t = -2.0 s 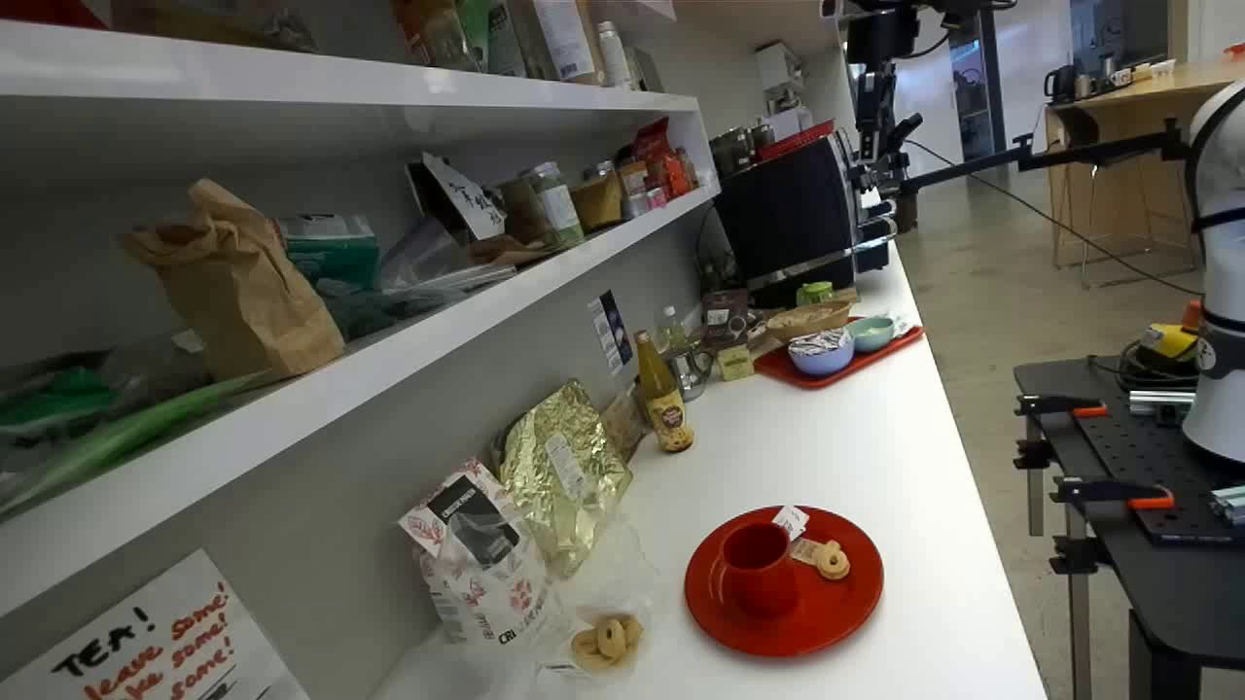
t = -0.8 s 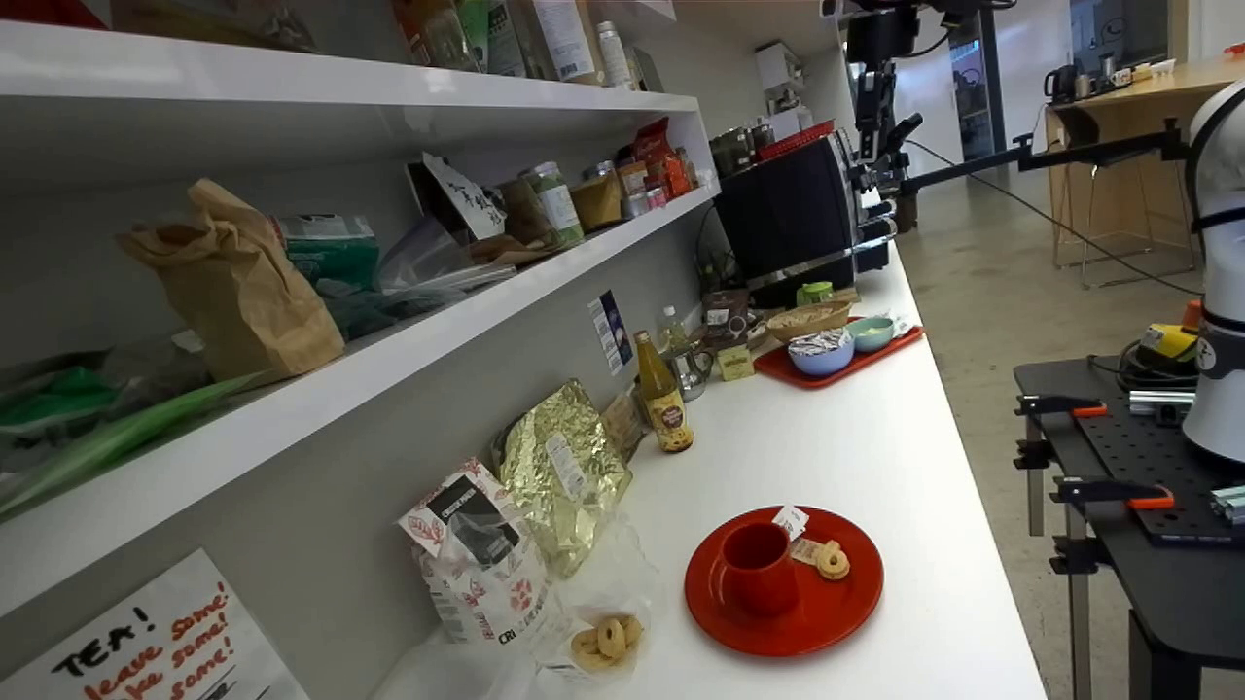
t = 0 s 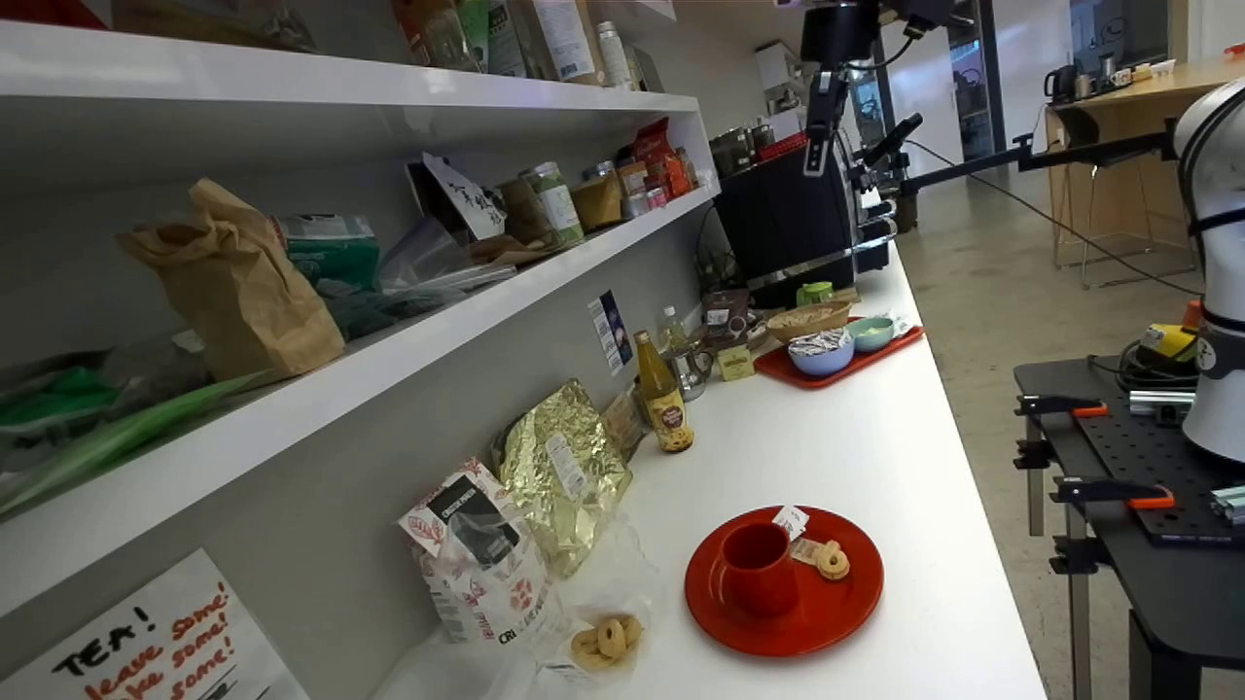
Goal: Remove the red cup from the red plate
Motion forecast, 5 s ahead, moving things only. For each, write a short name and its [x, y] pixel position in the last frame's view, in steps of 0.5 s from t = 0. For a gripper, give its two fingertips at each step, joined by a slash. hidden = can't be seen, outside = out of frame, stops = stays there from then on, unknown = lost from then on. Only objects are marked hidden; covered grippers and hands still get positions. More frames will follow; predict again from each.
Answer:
gripper: [819, 163]/[811, 175] [781, 242]/[769, 264] [783, 349]/[769, 390] [778, 399]/[760, 446] [777, 444]/[757, 495] [800, 473]/[781, 526] [791, 452]/[766, 500] [778, 460]/[751, 508] [794, 486]/[770, 538] stops

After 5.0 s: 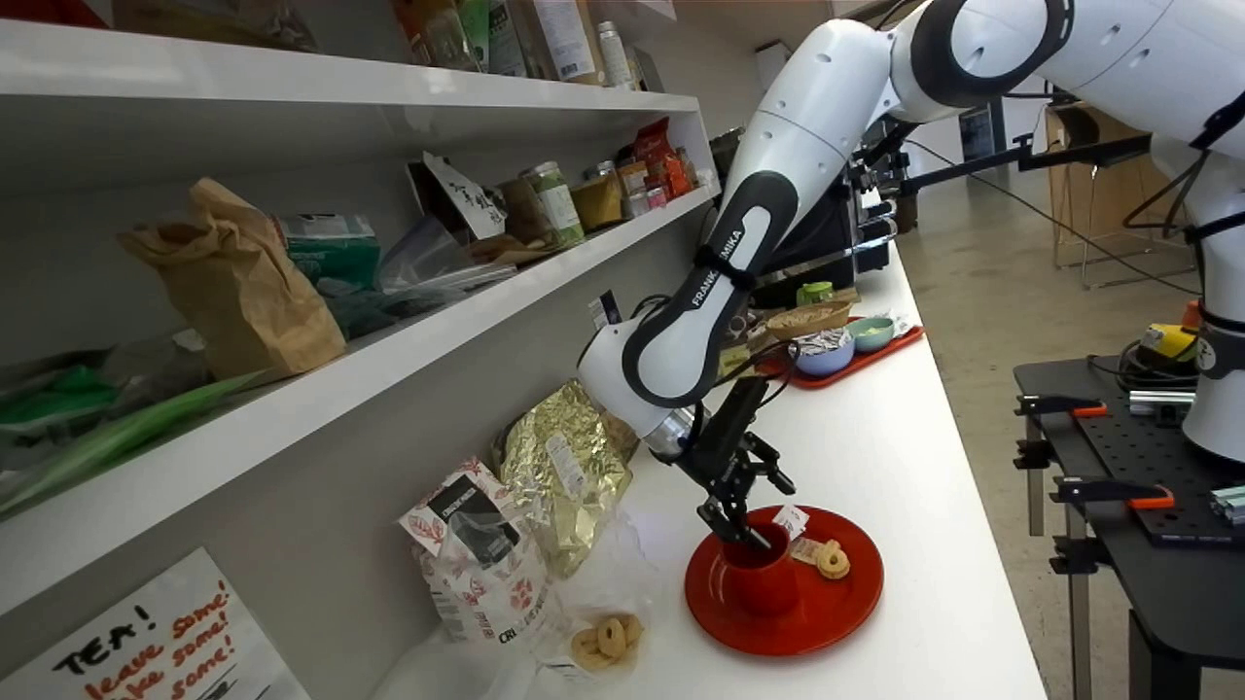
red cup: [757, 570] [758, 570] [774, 581] [772, 578] [749, 504] [777, 445] [815, 441] [815, 453] [814, 465] [809, 474] [807, 476]
gripper: [790, 492]/[767, 544] [801, 523]/[785, 565] [800, 551]/[797, 561] [793, 549]/[791, 553] [770, 477]/[767, 481] [798, 421]/[795, 425] [836, 421]/[833, 424] [842, 434]/[838, 437] [841, 452]/[837, 455] [838, 458]/[834, 461] [841, 455]/[823, 467]

